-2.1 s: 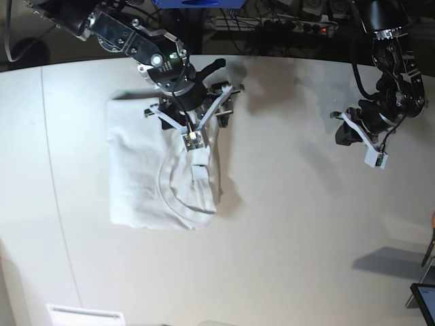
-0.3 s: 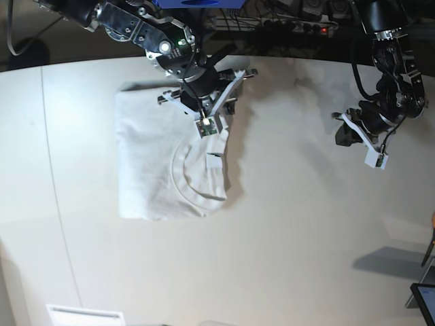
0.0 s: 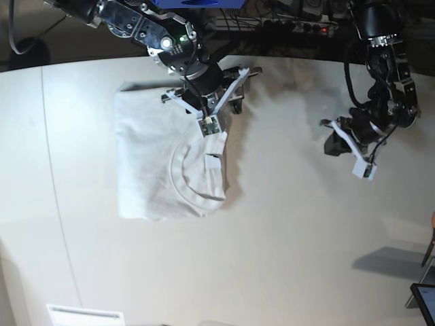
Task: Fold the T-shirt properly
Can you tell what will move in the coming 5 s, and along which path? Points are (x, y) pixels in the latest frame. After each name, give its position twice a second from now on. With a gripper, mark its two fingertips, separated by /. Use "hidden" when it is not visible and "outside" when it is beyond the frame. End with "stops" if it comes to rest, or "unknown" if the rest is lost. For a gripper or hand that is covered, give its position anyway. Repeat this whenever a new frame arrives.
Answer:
robot's left gripper: (324, 146)/(323, 146) (251, 206)/(250, 206) (203, 175)/(202, 175) (209, 168)/(208, 168) (209, 168)/(209, 168) stops
robot's right gripper: (241, 106)/(225, 110) (161, 192)/(160, 192) (115, 208)/(115, 208) (149, 216)/(149, 216) (146, 210)/(146, 210) (130, 200)/(130, 200) (143, 202)/(142, 203) (136, 186)/(135, 186) (138, 163)/(138, 163) (122, 142)/(122, 142) (128, 127)/(128, 128)

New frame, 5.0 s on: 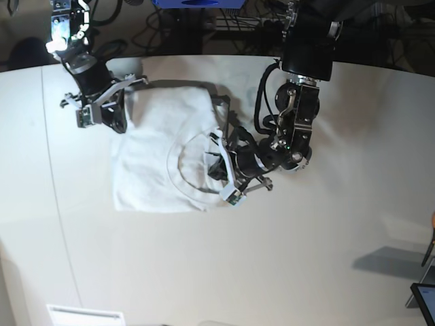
white T-shirt: (169, 149) (169, 149) (169, 150) (168, 151) (168, 151) (168, 151) (168, 151) (174, 155) (163, 160) (165, 159) (167, 158)
robot's left gripper: (212, 167)/(212, 166) (213, 167)/(213, 167) (213, 165)/(213, 165) (213, 164)/(212, 164) (212, 164)/(212, 164) (240, 172)/(240, 172) (238, 179)/(238, 179) (216, 193)/(216, 193) (178, 211)/(178, 211) (209, 250)/(209, 250) (264, 160)/(264, 160)
robot's right gripper: (128, 127)/(128, 128) (130, 139)/(129, 139) (129, 170)/(129, 170) (122, 198)/(121, 198) (140, 197)/(140, 197) (99, 157)/(99, 157) (115, 120)/(115, 120) (150, 97)/(150, 98) (183, 97)/(183, 97) (184, 129)/(184, 129) (114, 165)/(114, 165)

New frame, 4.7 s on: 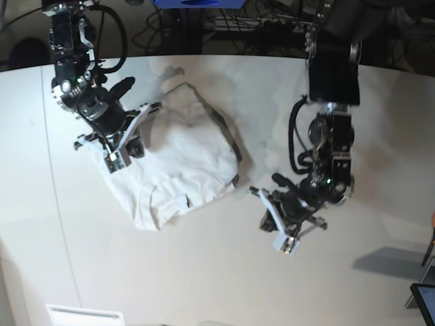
white T-shirt: (165, 159) (168, 157) (167, 156) (165, 162) (164, 167) (164, 168) (164, 168) (164, 169) (164, 171) stops
robot's left gripper: (260, 222)/(260, 222) (254, 148)/(254, 148) (230, 153)/(230, 153) (213, 192)/(213, 192) (201, 206)/(201, 206) (232, 190)/(232, 190) (221, 154)/(221, 154) (220, 152)/(220, 152) (220, 150)/(220, 150) (222, 149)/(222, 149) (252, 167)/(252, 167)
robot's right gripper: (145, 151)/(145, 151) (116, 160)/(115, 160) (116, 146)/(116, 146) (125, 133)/(125, 133) (130, 132)/(130, 132) (121, 144)/(120, 144) (120, 150)/(120, 151) (121, 151)/(120, 152) (120, 160)/(119, 160) (120, 161)/(120, 161) (108, 173)/(108, 173)

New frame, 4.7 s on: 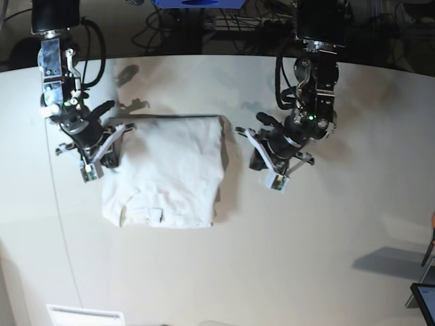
white T-shirt: (164, 171) (169, 171) (174, 172) (184, 172) (195, 172) (198, 173) (200, 173) (200, 173) (197, 173) stops
robot's left gripper: (249, 159)/(249, 159) (261, 164)/(261, 164) (295, 163)/(295, 163) (297, 162)/(297, 162) (297, 162)/(297, 162) (297, 162)/(297, 162) (270, 154)/(270, 154) (264, 144)/(264, 144) (248, 139)/(248, 139) (247, 138)/(247, 138) (262, 136)/(262, 136)
robot's right gripper: (119, 164)/(118, 164) (94, 175)/(93, 175) (121, 173)/(121, 173) (127, 173)/(126, 173) (148, 169)/(148, 169) (152, 169)/(152, 170) (152, 169)/(151, 169) (151, 171)/(151, 171) (151, 175)/(151, 175) (151, 181)/(150, 181) (148, 185)/(148, 185)

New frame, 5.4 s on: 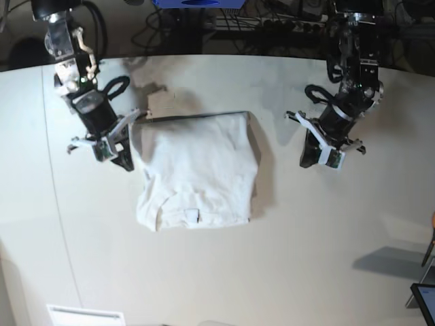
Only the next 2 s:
robot's left gripper: (300, 159)/(300, 159) (304, 104)/(303, 104) (291, 49)/(291, 48) (261, 6)/(261, 6) (244, 17)/(244, 17)
robot's right gripper: (134, 168)/(134, 168) (106, 94)/(106, 95) (125, 30)/(124, 30) (145, 11)/(145, 11) (143, 16)/(142, 16)

